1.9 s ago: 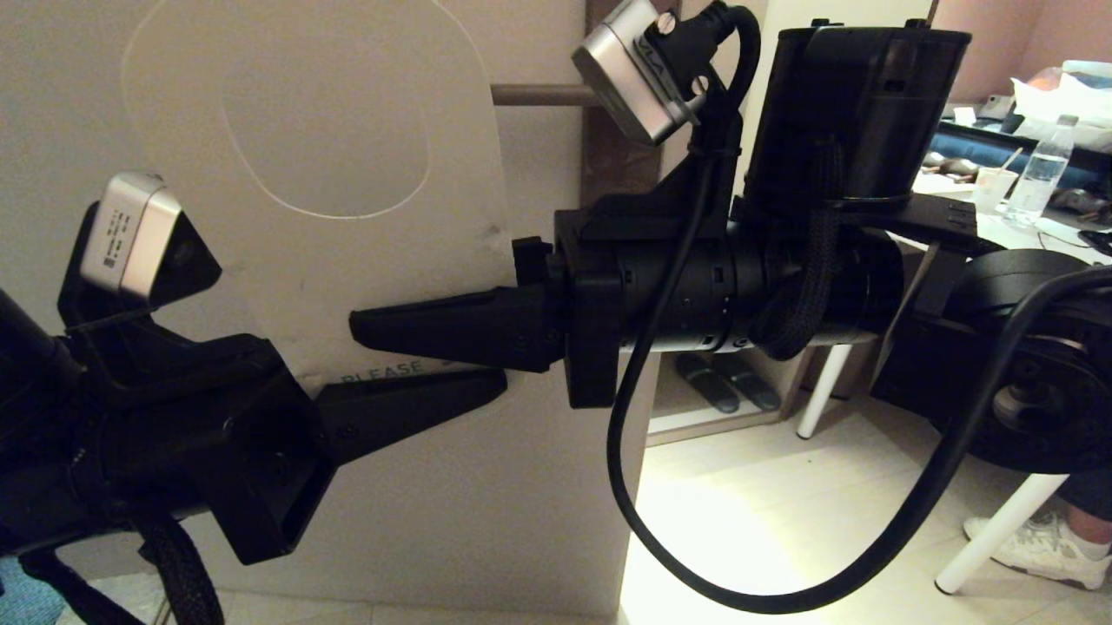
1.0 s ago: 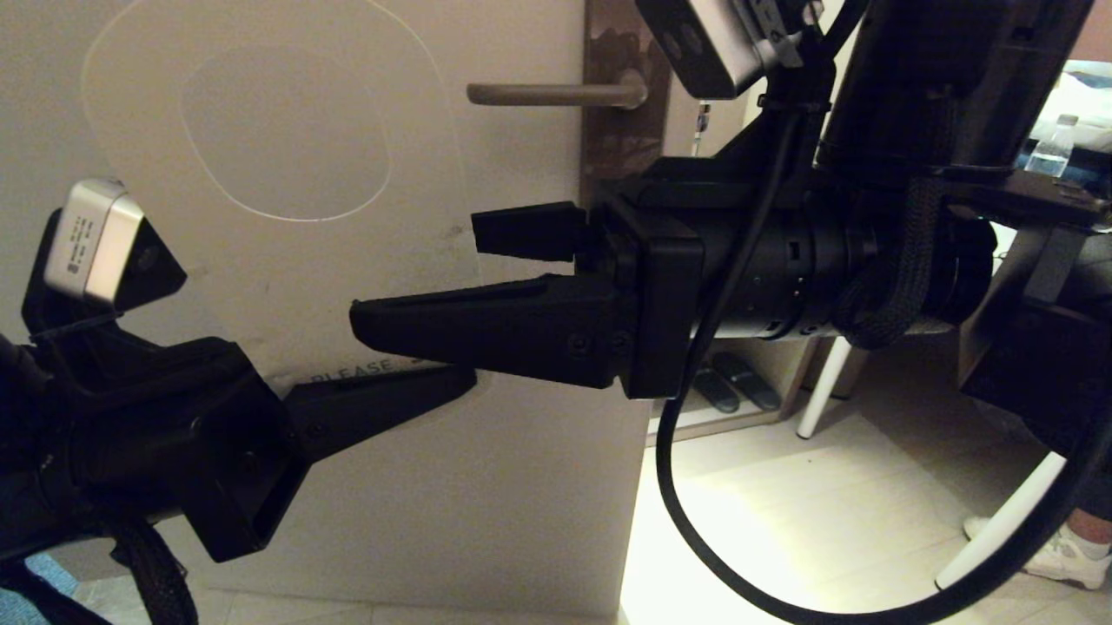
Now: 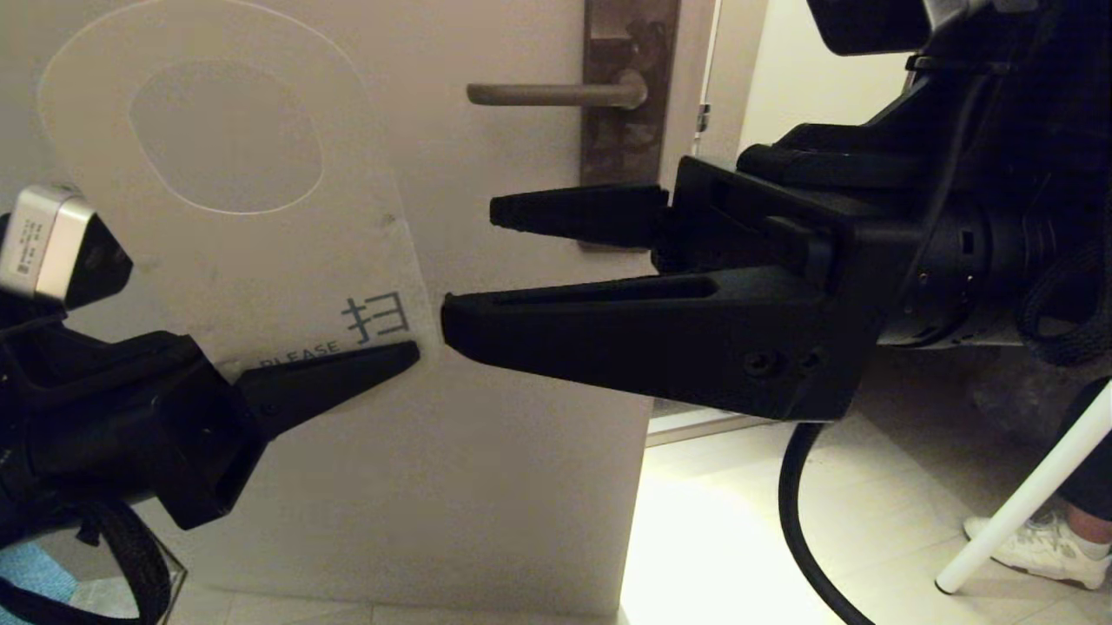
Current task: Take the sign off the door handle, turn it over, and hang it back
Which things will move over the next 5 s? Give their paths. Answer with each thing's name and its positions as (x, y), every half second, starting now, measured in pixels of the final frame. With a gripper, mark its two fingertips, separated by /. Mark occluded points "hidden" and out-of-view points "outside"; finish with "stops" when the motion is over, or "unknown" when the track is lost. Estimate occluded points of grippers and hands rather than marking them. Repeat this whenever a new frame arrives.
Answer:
door hanger sign: (243, 201) (201, 206) (172, 215) (151, 236) (123, 271) (94, 307) (72, 332) (50, 358) (27, 404) (14, 436) (12, 430)
robot's left gripper: (432, 316)/(435, 322) (408, 318)/(410, 325) (395, 327)/(397, 335) (372, 338)/(374, 346) (355, 355)/(358, 363) (332, 385)/(333, 394) (314, 409)/(315, 421) (305, 416)/(305, 429) (286, 438)/(285, 452) (263, 464)/(261, 481) (242, 476)/(238, 495)
robot's right gripper: (445, 268)/(502, 191) (494, 263)/(519, 215) (566, 291)/(567, 289) (726, 295)/(727, 294) (901, 336)/(902, 336) (1028, 419)/(1030, 418) (1108, 534)/(1110, 534) outside outside outside outside

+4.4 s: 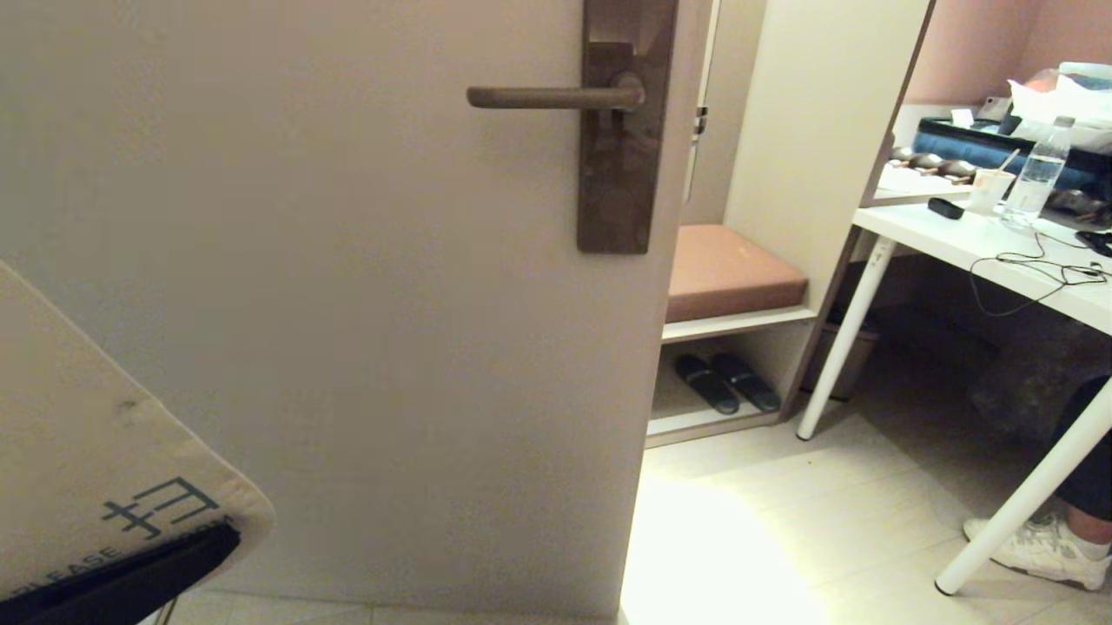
door hanger sign: (14, 437) (12, 432) (10, 426) (16, 413) (117, 311) (204, 226) (235, 210) (270, 217) (299, 210) (323, 181) (352, 162)
robot's left gripper: (267, 455)/(265, 472) (244, 476)/(240, 495) (242, 476)/(238, 495) (252, 437)/(251, 451) (295, 324)/(301, 329) (326, 298)/(335, 300) (332, 279)/(342, 280) (328, 293)/(340, 292) (348, 271)/(360, 268) (364, 252)/(376, 248) (395, 242)/(408, 237)

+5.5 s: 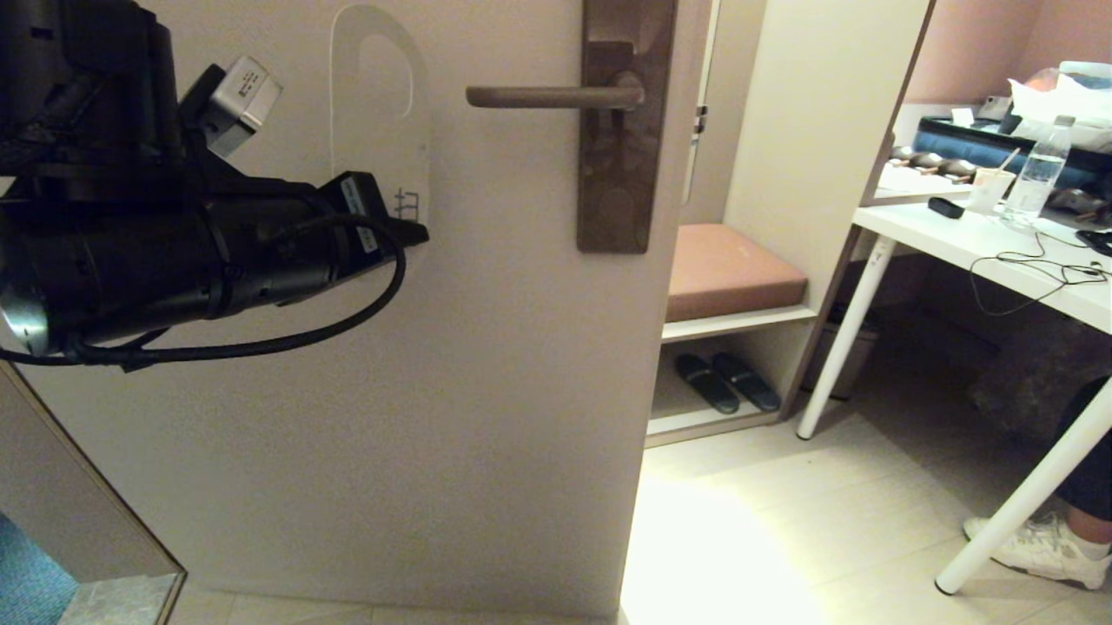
door hanger sign: (381, 144) (402, 158) (419, 153) (427, 166) (430, 159) (435, 160) (440, 165) (449, 162) (459, 155) (469, 154) (477, 156)
robot's left gripper: (415, 225)/(428, 219) (430, 231)/(443, 226) (445, 225)/(458, 220) (450, 235)/(463, 230) (454, 226)/(466, 221) (457, 224)/(470, 220) (461, 237)/(473, 234) (466, 210)/(478, 206) (483, 216)/(496, 212) stops

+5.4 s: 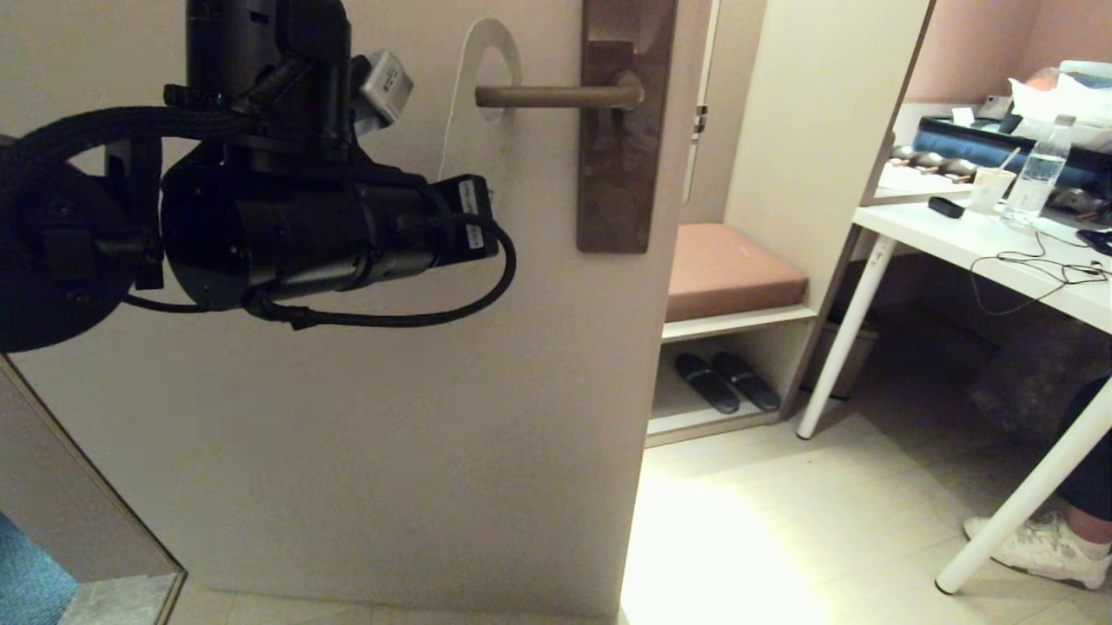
door hanger sign: (480, 148) (486, 147) (504, 163) (528, 165) (550, 166) (560, 161) (567, 160) (563, 170) (556, 178) stops
robot's left gripper: (485, 217)/(499, 214) (493, 216)/(507, 213) (508, 232)/(522, 229) (532, 241)/(547, 239) (547, 230)/(562, 228) (560, 224)/(575, 223) (564, 226)/(579, 224) (564, 228)/(582, 227) (536, 228)/(612, 222) (507, 220)/(606, 210) (426, 222)/(536, 206)

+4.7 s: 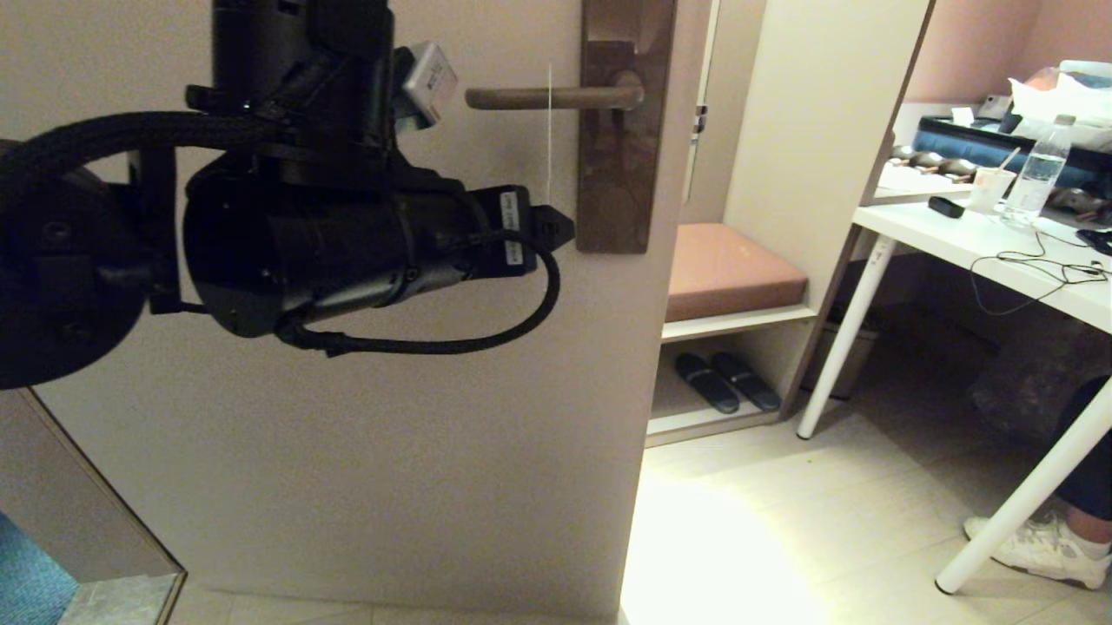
door hanger sign: (549, 179) (546, 177) (544, 177) (547, 177) (547, 177) (553, 177) (552, 175) (544, 172) (529, 166) (512, 166) (507, 171)
robot's left gripper: (472, 223)/(577, 211) (402, 215)/(517, 196) (414, 200)/(475, 189) (459, 187)/(461, 187) (520, 183)/(522, 183) (563, 179)/(566, 178) (587, 176)/(589, 175) (587, 179)/(590, 179) (563, 181)/(566, 180) (541, 165)/(543, 165) (524, 173)/(526, 172)

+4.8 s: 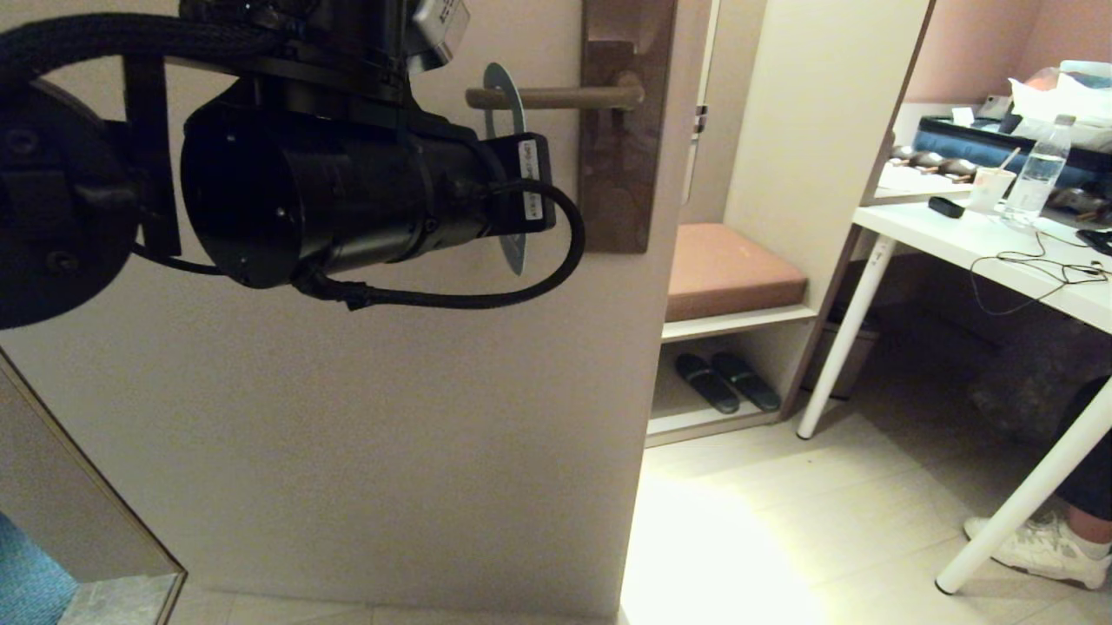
door hanger sign: (507, 170) (506, 172) (495, 179) (497, 179) (497, 179) (503, 177) (526, 175) (535, 172) stops
robot's left gripper: (530, 177)/(533, 176) (515, 169)/(518, 169) (488, 181)/(491, 181) (449, 177)/(451, 176) (476, 167)/(478, 166) (504, 172)/(507, 171) (537, 169)/(540, 168) (558, 164)/(560, 163) (551, 172)/(554, 172) (522, 164)/(524, 164) (529, 151)/(531, 151)

